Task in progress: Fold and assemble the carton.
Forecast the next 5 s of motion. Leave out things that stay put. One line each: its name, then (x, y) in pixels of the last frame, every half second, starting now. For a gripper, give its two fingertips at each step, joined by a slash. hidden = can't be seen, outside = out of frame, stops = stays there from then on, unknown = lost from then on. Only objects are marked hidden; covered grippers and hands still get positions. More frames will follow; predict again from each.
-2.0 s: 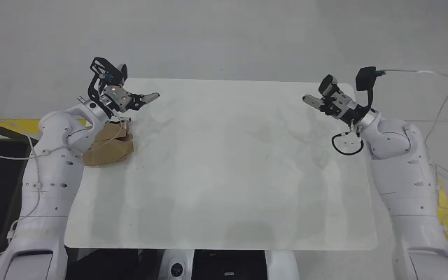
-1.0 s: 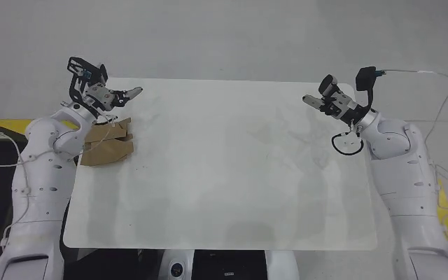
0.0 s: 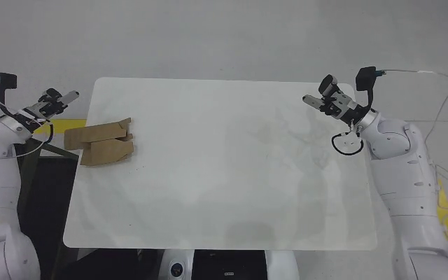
brown cardboard carton: (101, 141) (101, 141) (101, 141) (101, 141) (103, 140) (107, 136) (113, 125) (102, 122) stops
robot's left gripper: (59, 94)/(77, 93) (38, 108)/(61, 103) (34, 127)/(66, 121) (53, 130)/(82, 126) (69, 128)/(78, 127) (69, 114)/(70, 114) (78, 104)/(78, 104) (62, 112)/(62, 112) (48, 124)/(68, 115) (46, 125)/(69, 117) (58, 134)/(70, 118)

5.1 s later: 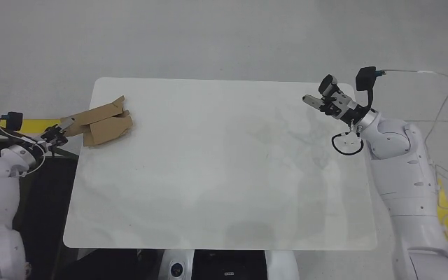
brown cardboard carton: (100, 122) (99, 118) (97, 114) (118, 100) (161, 90) (199, 95) (215, 122) (230, 149) (233, 161) (230, 161) (227, 161)
robot's left gripper: (62, 135)/(72, 118) (75, 132)/(80, 121) (70, 113)/(70, 112) (75, 85)/(75, 85) (128, 63)/(128, 63) (186, 79)/(186, 79) (212, 109)/(212, 109) (221, 128)/(222, 128) (225, 139)/(225, 139) stops
robot's right gripper: (303, 100)/(319, 80) (303, 100)/(319, 80) (303, 100)/(319, 80) (303, 100)/(319, 80) (303, 100)/(319, 80) (303, 100)/(319, 80) (303, 100)/(319, 80) (281, 123)/(282, 101) (256, 143)/(254, 120) (245, 160)/(241, 139) (236, 154)/(236, 153)

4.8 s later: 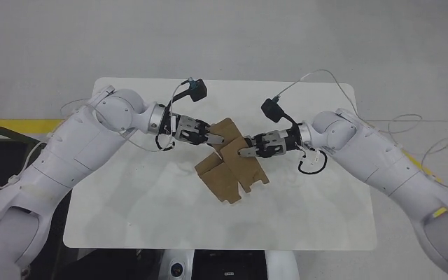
brown cardboard carton: (230, 162) (224, 161) (232, 132) (244, 103) (239, 97) (235, 92) (235, 92) (230, 119) (231, 132) (230, 135) (230, 140)
robot's left gripper: (225, 141)/(225, 141) (222, 126)/(223, 132) (198, 90)/(193, 101) (197, 98)/(196, 111) (207, 108)/(203, 116) (215, 114)/(213, 113) (217, 115)/(217, 115) (209, 134)/(209, 134) (210, 148)/(210, 148) stops
robot's right gripper: (238, 154)/(238, 150) (233, 152)/(233, 152) (244, 124)/(244, 124) (259, 96)/(259, 96) (252, 89)/(252, 89) (250, 87)/(249, 87) (256, 85)/(252, 86) (266, 112)/(263, 105) (267, 130)/(266, 117) stops

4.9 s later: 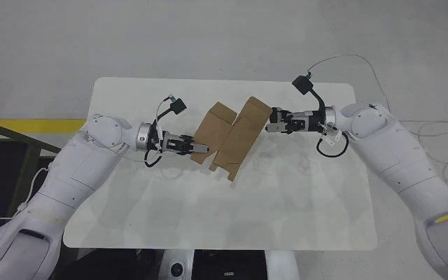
brown cardboard carton: (230, 136) (230, 154) (231, 158) (229, 158) (228, 158) (228, 160) (228, 162) (228, 165) (227, 164) (226, 161) (228, 151)
robot's left gripper: (209, 149)/(210, 150) (210, 165)/(210, 165) (212, 170)/(212, 170) (209, 167)/(209, 167) (210, 167)/(210, 167) (208, 173)/(208, 173) (210, 175)/(210, 175) (209, 172)/(209, 172) (208, 171)/(208, 172) (206, 168)/(207, 170) (195, 145)/(195, 149)
robot's right gripper: (267, 130)/(266, 117) (262, 142)/(262, 129) (259, 149)/(259, 135) (265, 139)/(264, 128) (266, 138)/(264, 127) (267, 140)/(266, 132) (257, 153)/(256, 144) (255, 160)/(253, 150) (250, 158)/(250, 154) (249, 155)/(249, 155) (254, 146)/(254, 146)

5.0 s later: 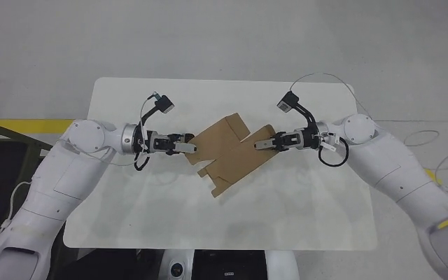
brown cardboard carton: (228, 151) (227, 136) (227, 136) (225, 137) (223, 139) (223, 139) (223, 138) (224, 137) (223, 139) (224, 145) (228, 152)
robot's left gripper: (195, 145)/(195, 149) (201, 141)/(198, 136) (199, 135)/(192, 129) (197, 136)/(189, 132) (197, 133)/(188, 124) (201, 132)/(197, 126) (203, 135)/(203, 132) (204, 134)/(204, 134) (204, 137)/(204, 137) (207, 143)/(207, 143) (211, 151)/(211, 151)
robot's right gripper: (254, 146)/(254, 146) (251, 135)/(250, 135) (250, 135)/(250, 135) (248, 137)/(248, 137) (246, 137)/(246, 137) (245, 137)/(245, 137) (246, 137)/(246, 137) (247, 136)/(247, 136) (260, 127)/(264, 130) (265, 137)/(258, 132) (254, 138)/(244, 135)

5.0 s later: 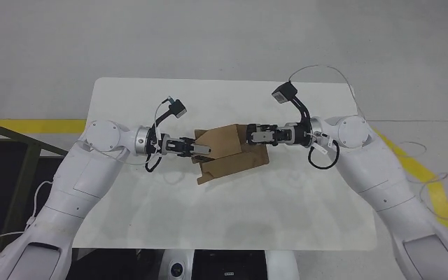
brown cardboard carton: (228, 152) (227, 152) (230, 150) (231, 149) (232, 150) (232, 150) (231, 150) (229, 149) (228, 150) (230, 148) (234, 144)
robot's left gripper: (211, 151)/(211, 151) (212, 150)/(212, 150) (209, 149)/(209, 149) (210, 150)/(210, 150) (211, 150)/(211, 150) (211, 153)/(210, 153) (207, 152)/(195, 151) (207, 152)/(190, 149) (211, 147)/(200, 142) (211, 140)/(199, 135) (196, 134)/(179, 130)
robot's right gripper: (254, 138)/(244, 135) (250, 137)/(236, 138) (247, 134)/(233, 138) (237, 137)/(230, 140) (228, 142)/(225, 143) (227, 143)/(227, 143) (226, 143)/(226, 143) (223, 142)/(223, 142) (218, 144)/(218, 144) (220, 143)/(220, 143) (228, 136)/(228, 136)

